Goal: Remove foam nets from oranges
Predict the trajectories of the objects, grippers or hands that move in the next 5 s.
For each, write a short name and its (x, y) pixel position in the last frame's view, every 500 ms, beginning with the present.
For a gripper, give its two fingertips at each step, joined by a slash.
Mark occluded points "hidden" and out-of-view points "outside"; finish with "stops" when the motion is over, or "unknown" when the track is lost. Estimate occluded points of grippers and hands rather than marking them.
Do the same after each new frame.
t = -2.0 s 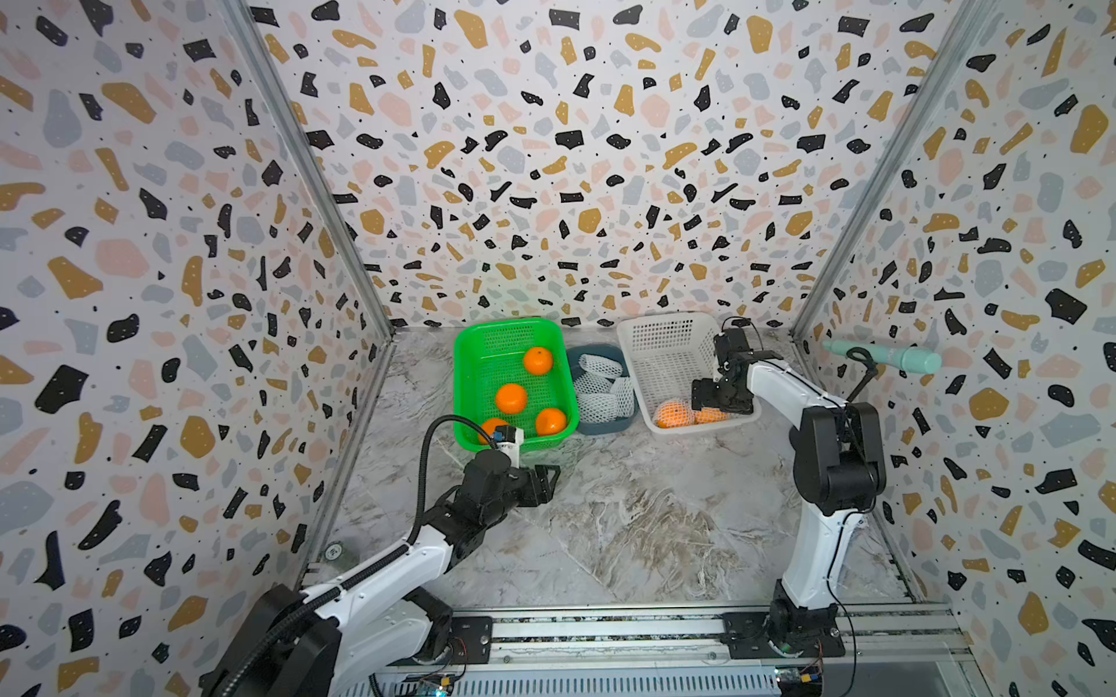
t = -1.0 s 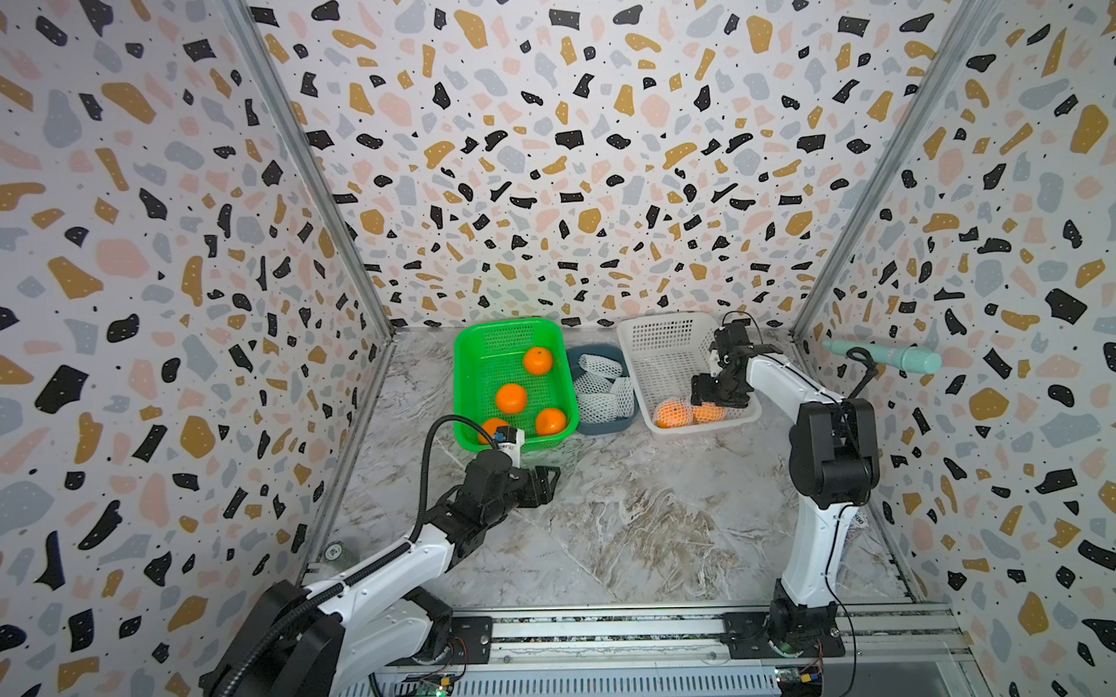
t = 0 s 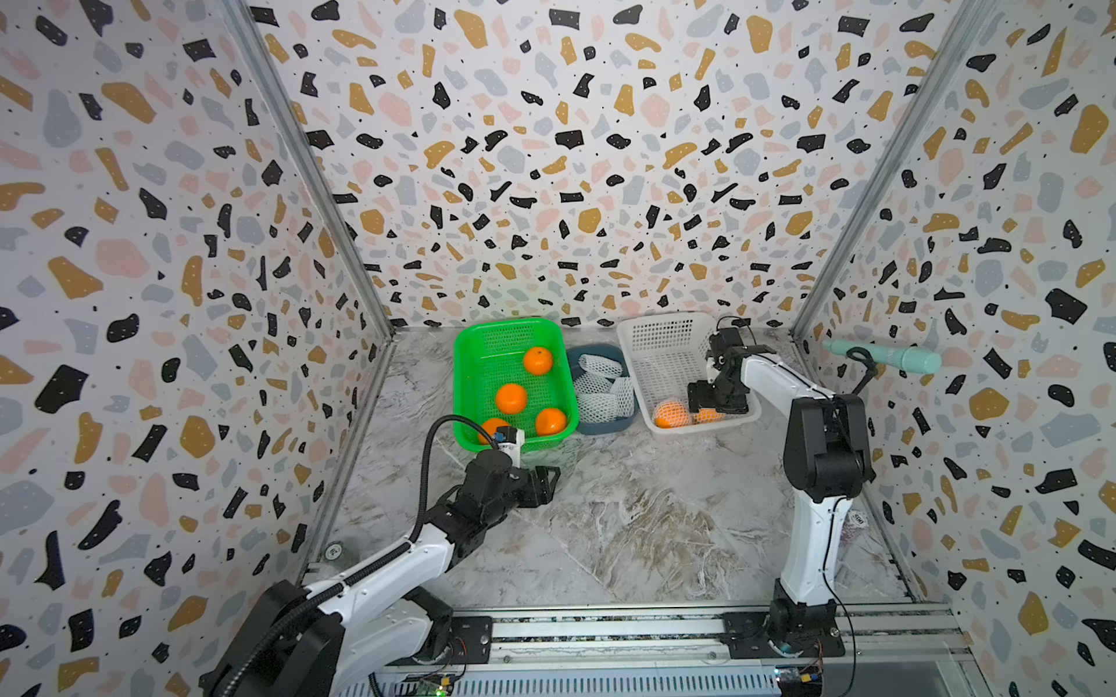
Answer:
orange: (708, 413) (708, 409) (708, 398) (708, 383) (705, 372) (684, 373) (654, 402) (634, 426) (620, 449) (616, 462) (615, 472)
white foam net: (708, 411) (708, 409) (706, 399) (704, 384) (701, 374) (679, 375) (649, 405) (629, 430) (616, 454) (613, 466) (613, 475)
right gripper: (689, 387)/(691, 411) (691, 382)/(693, 406) (693, 372)/(695, 396) (694, 359)/(696, 383) (692, 350)/(694, 374) (669, 355)/(676, 381) (641, 396)/(653, 424) (621, 428)/(635, 456) (606, 453)/(620, 481) (601, 464)/(613, 493) (599, 472)/(608, 501)

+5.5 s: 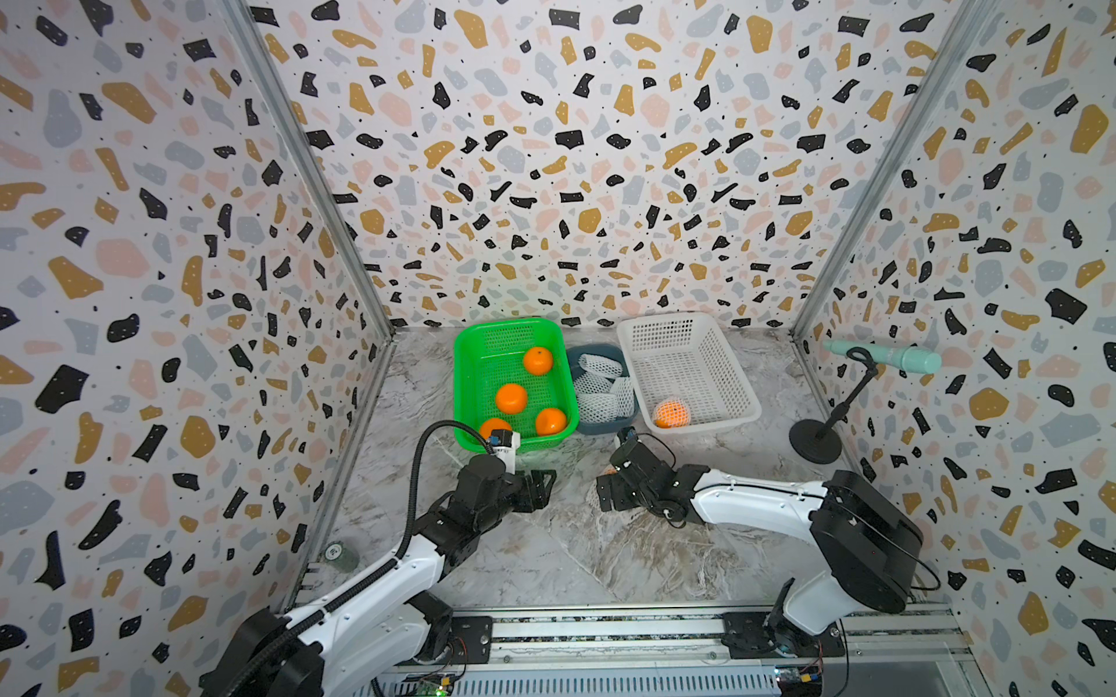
left gripper: (556, 474)/(548, 502) (556, 475)/(548, 503) (556, 483)/(548, 509) (558, 485)/(549, 512) (565, 490)/(554, 516) (575, 494)/(562, 518) (582, 492)/(569, 515) (587, 489)/(575, 512) (592, 489)/(579, 511) (596, 488)/(584, 511) (603, 486)/(591, 509)
right gripper: (596, 479)/(603, 509) (599, 474)/(606, 504) (596, 481)/(605, 510) (595, 498)/(611, 524) (627, 476)/(642, 501) (632, 476)/(652, 499) stops

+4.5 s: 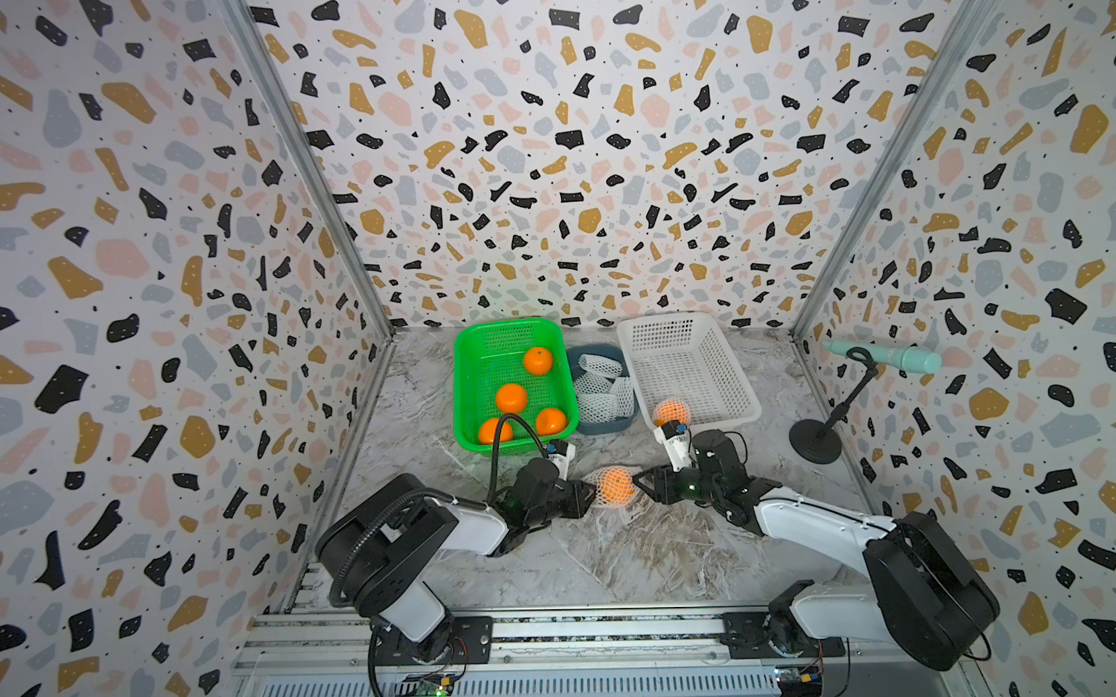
white foam net: (616, 488) (619, 488) (621, 488) (623, 488) (624, 488) (626, 488) (628, 488) (630, 488) (630, 490) (633, 489) (643, 484)
left gripper: (596, 488)/(584, 511) (603, 486)/(591, 509) (610, 486)/(598, 509) (616, 484)/(603, 507) stops
right gripper: (633, 477)/(654, 500) (631, 479)/(652, 500) (630, 481)/(650, 502) (628, 483)/(650, 504) (635, 478)/(658, 500) (641, 474)/(664, 497) (638, 476)/(661, 497) (637, 477)/(659, 498) (639, 476)/(659, 494) (647, 477)/(660, 491) (662, 473)/(672, 486)

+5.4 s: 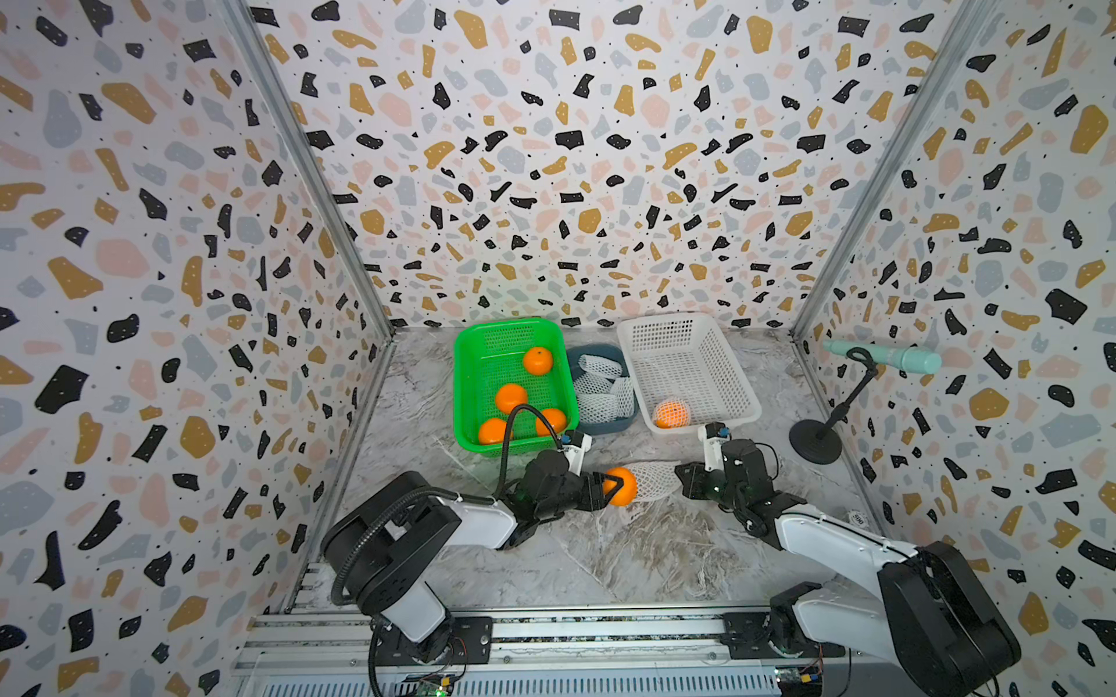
orange: (619, 486) (598, 474) (564, 438) (537, 404) (521, 400) (515, 399) (513, 399) (508, 399) (500, 392) (497, 386) (495, 379)
white foam net: (650, 481) (649, 480) (642, 483) (635, 486) (620, 447) (606, 400) stops
left gripper: (623, 481)/(607, 504) (603, 468)/(587, 492) (570, 436)/(557, 462) (542, 399)/(532, 423) (528, 395)/(517, 418) (522, 394)/(512, 416) (519, 394)/(509, 416) (514, 394)/(506, 416) (504, 385)/(504, 407) (501, 379)/(503, 400) (497, 371)/(499, 392)
right gripper: (675, 470)/(682, 483) (671, 468)/(679, 481) (661, 467)/(671, 481) (654, 469)/(664, 483) (636, 430)/(647, 443) (623, 377)/(629, 392) (603, 380)/(607, 394) (594, 396)/(597, 410) stops

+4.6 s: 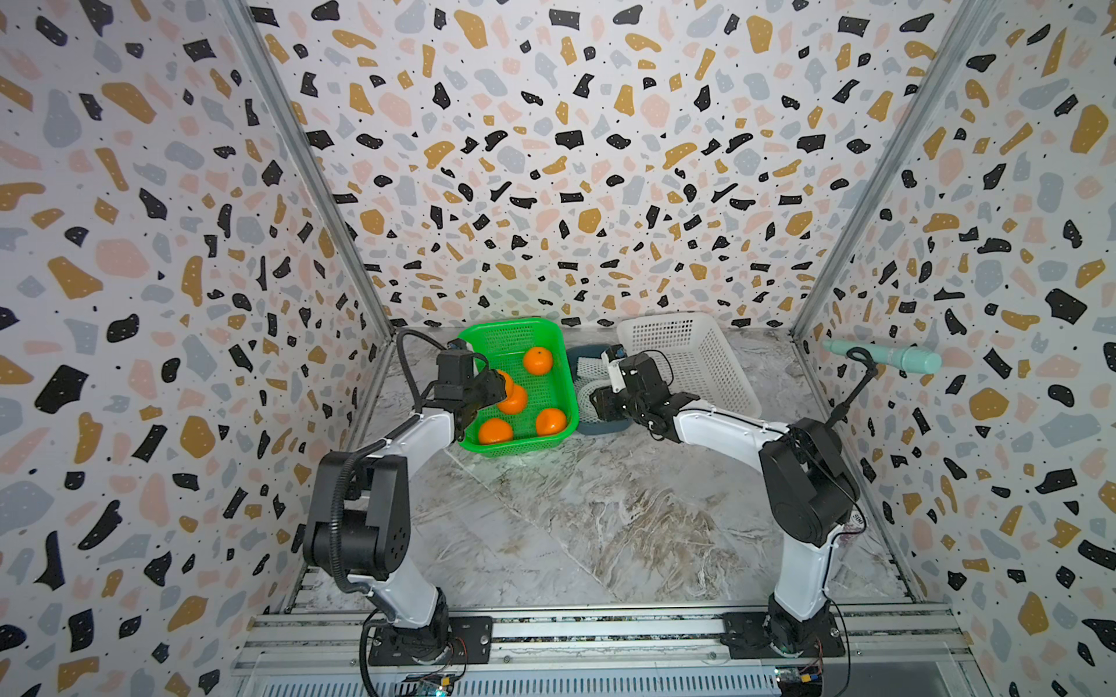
orange: (497, 385) (494, 378) (493, 374) (491, 371) stops
left gripper: (500, 378)/(502, 399) (497, 369)/(498, 390) (495, 365)/(498, 385) (496, 360)/(500, 381) (496, 356)/(501, 378) (493, 353)/(500, 377) (491, 379)/(497, 406) (508, 411)/(510, 439) (538, 433)/(535, 463) (568, 455)/(560, 486) (572, 461)/(562, 491)
right gripper: (589, 396)/(600, 416) (589, 397)/(600, 418) (591, 399)/(603, 422) (602, 412)/(615, 434) (619, 430)/(633, 454) (631, 429)/(645, 456) (640, 430)/(654, 459) (647, 420)/(659, 449) (656, 403)/(665, 431) (664, 385)/(671, 413) (668, 380)/(673, 408)

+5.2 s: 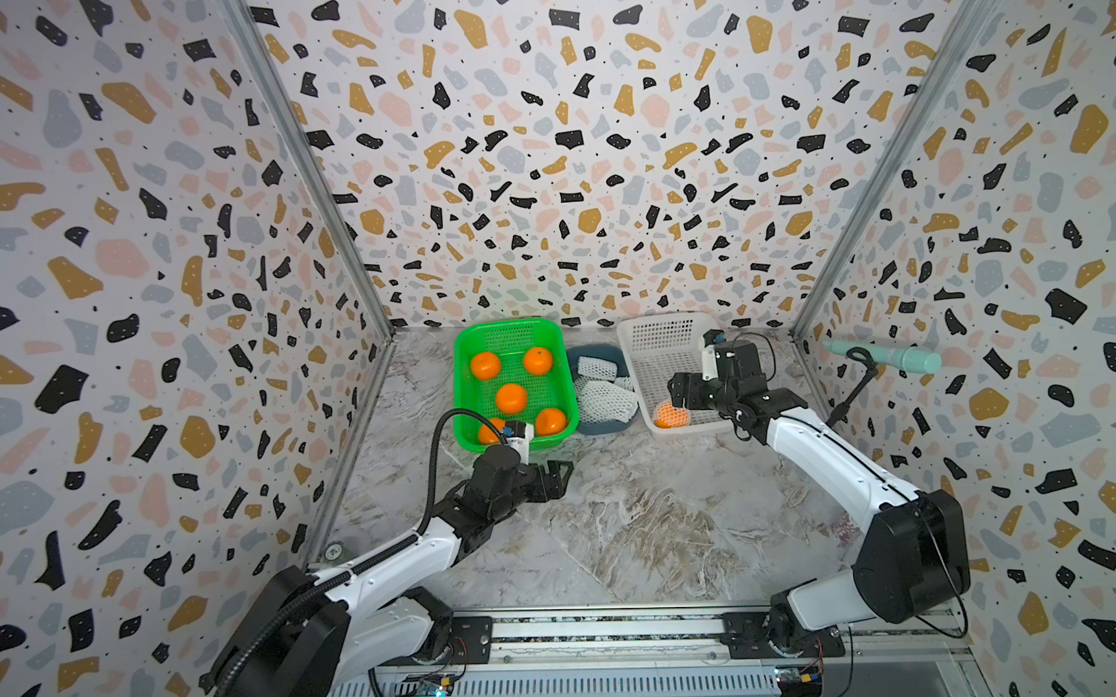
right gripper: (670, 378)/(673, 406) (667, 380)/(668, 406) (663, 383)/(662, 408) (656, 386)/(655, 412) (652, 387)/(651, 413) (651, 386)/(651, 413) (651, 388)/(653, 416) stops

